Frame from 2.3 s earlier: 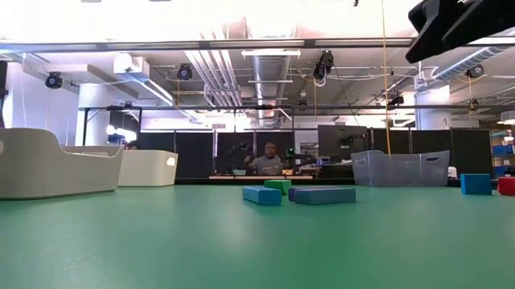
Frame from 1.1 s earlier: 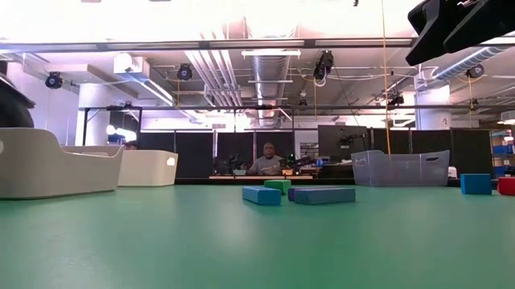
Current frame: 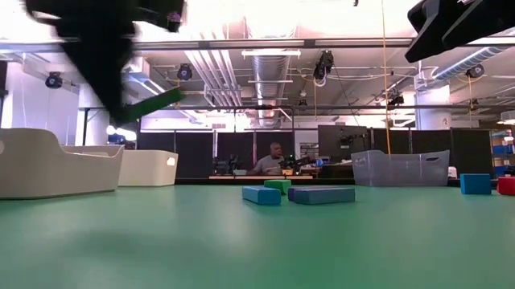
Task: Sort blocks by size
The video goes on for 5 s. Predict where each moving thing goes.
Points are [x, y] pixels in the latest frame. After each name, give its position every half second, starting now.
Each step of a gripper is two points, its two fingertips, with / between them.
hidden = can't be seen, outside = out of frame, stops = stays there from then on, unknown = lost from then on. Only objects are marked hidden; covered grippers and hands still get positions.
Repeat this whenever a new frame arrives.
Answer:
long green block: [148, 107] [170, 123] hidden hidden hidden hidden hidden hidden hidden hidden hidden
left gripper: [114, 120]/[121, 123] [152, 130]/[157, 132] [156, 144]/[161, 145] [152, 158]/[158, 159] [148, 172]/[154, 173] [147, 173]/[157, 175] [145, 175]/[160, 176] [145, 175]/[163, 176] [140, 152]/[159, 153] [174, 107]/[189, 97] [232, 85]/[242, 66]
right gripper: [406, 60]/[443, 44] [437, 58]/[446, 73] [446, 46]/[452, 65] [451, 32]/[460, 49] [455, 18]/[467, 32] [453, 18]/[465, 32] [450, 19]/[462, 33] [449, 19]/[462, 33] [438, 20]/[457, 31] [402, 50]/[424, 54] [360, 95]/[382, 96]

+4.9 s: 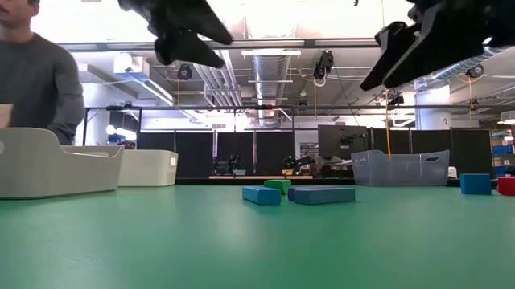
long bright blue block: [262, 195] [262, 195] [262, 195] [262, 192] [240, 187] [223, 183] [223, 183] [223, 183] [224, 183] [224, 183] [214, 155]
left gripper: [224, 67]/[232, 43] [264, 159]/[283, 156] [256, 168]/[283, 172] [270, 189]/[288, 193] [247, 172]/[272, 173] [226, 157]/[257, 156] [215, 159]/[248, 157] [215, 180]/[248, 177] [211, 176]/[239, 175] [207, 180]/[233, 179] [202, 153]/[223, 153]
right gripper: [362, 89]/[385, 87] [352, 120]/[369, 132] [352, 120]/[371, 133] [353, 122]/[369, 132] [354, 123]/[372, 133] [354, 125]/[375, 134] [358, 126]/[380, 136] [374, 133]/[406, 144] [407, 147]/[457, 161] [421, 149]/[477, 161] [423, 155]/[473, 167]

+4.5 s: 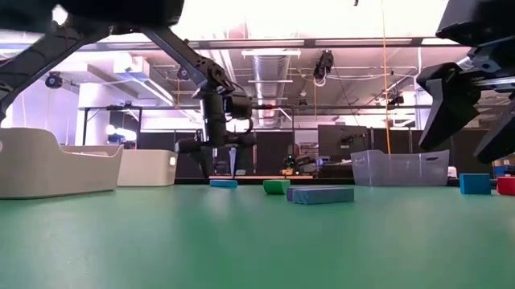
long bright blue block: [224, 183] [214, 155] [204, 127] [195, 100] [142, 120] hidden hidden hidden hidden hidden hidden
left gripper: [207, 180]/[233, 179] [202, 153]/[223, 153] [198, 126]/[214, 127] [193, 100]/[204, 101] [137, 128]/[149, 129] [134, 165]/[146, 166] [132, 174]/[155, 176] [129, 138]/[151, 138] [209, 120]/[228, 110] [276, 143]/[301, 135] [296, 173]/[323, 179]
right gripper: [421, 149]/[477, 161] [423, 155]/[473, 167] [425, 162]/[468, 174] [427, 169]/[463, 181] [420, 164]/[454, 173] [410, 164]/[438, 171] [404, 165]/[426, 172] [399, 162]/[424, 171] [391, 156]/[421, 173] [387, 153]/[416, 170] [390, 155]/[417, 171]

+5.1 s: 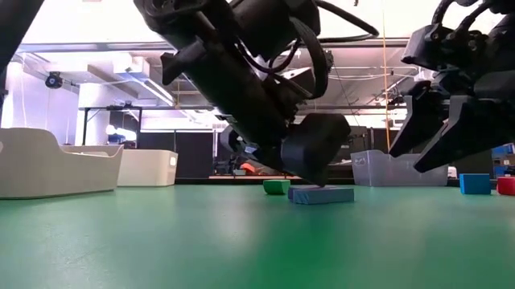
long purple block: [314, 193] [295, 193] [292, 193] [276, 189] [225, 134] [164, 122] hidden hidden hidden hidden hidden
left gripper: [298, 178]/[324, 187] [283, 175]/[307, 184] [278, 180]/[300, 186] [263, 191]/[276, 194] [217, 136]/[227, 138] [160, 123]/[169, 125] [139, 158]/[149, 159] [135, 171]/[151, 173] [133, 167]/[157, 171] [164, 148]/[189, 147] [218, 123]/[239, 115]
right gripper: [391, 156]/[417, 171] [402, 169]/[426, 185] [396, 166]/[420, 181] [392, 161]/[415, 173] [385, 151]/[405, 160] [383, 149]/[403, 158] [392, 158]/[413, 169] [418, 172]/[452, 183] [435, 181]/[478, 189] [429, 176]/[467, 183] [416, 168]/[444, 174]

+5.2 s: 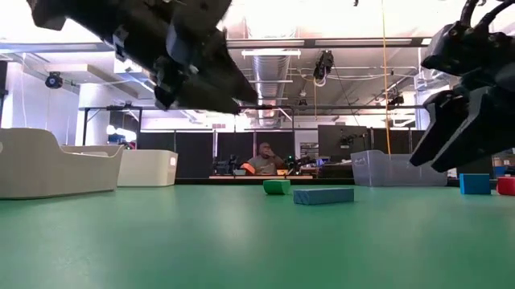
long grey-blue block: [324, 196] [324, 196] [325, 196] [283, 179] [214, 150] [144, 120] [137, 142] hidden hidden hidden hidden
left gripper: [239, 113]/[259, 102] [297, 163]/[328, 162] [319, 190]/[349, 196] [282, 179]/[303, 185] [212, 153]/[228, 157] [142, 127]/[152, 129] [132, 146]/[142, 148] [135, 168]/[148, 170] [132, 174]/[153, 176] [129, 176]/[156, 177] [138, 133]/[156, 131]
right gripper: [411, 165]/[435, 170] [406, 161]/[430, 165] [405, 161]/[432, 165] [408, 163]/[436, 169] [412, 166]/[441, 173] [417, 170]/[446, 177] [417, 171]/[444, 178] [422, 176]/[449, 183] [426, 178]/[452, 185] [427, 179]/[454, 185] [422, 175]/[453, 182]

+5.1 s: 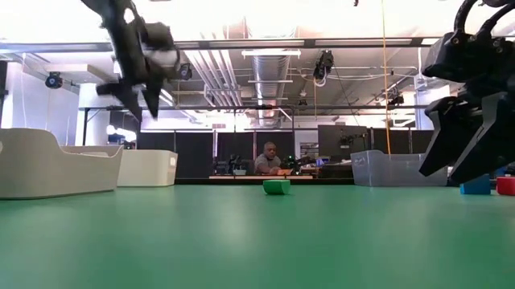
left gripper: [140, 122]/[156, 120] [48, 63]/[76, 69] outside outside outside outside outside outside outside outside [100, 96]/[108, 101]
right gripper: [421, 174]/[452, 181] [402, 157]/[430, 158] [373, 112]/[385, 114] [361, 92]/[365, 95] [360, 90]/[364, 94] [359, 87]/[363, 92] [358, 87]/[362, 92] [359, 87]/[362, 92] [359, 87]/[362, 92] [362, 91]/[366, 96] [373, 104]/[377, 108]

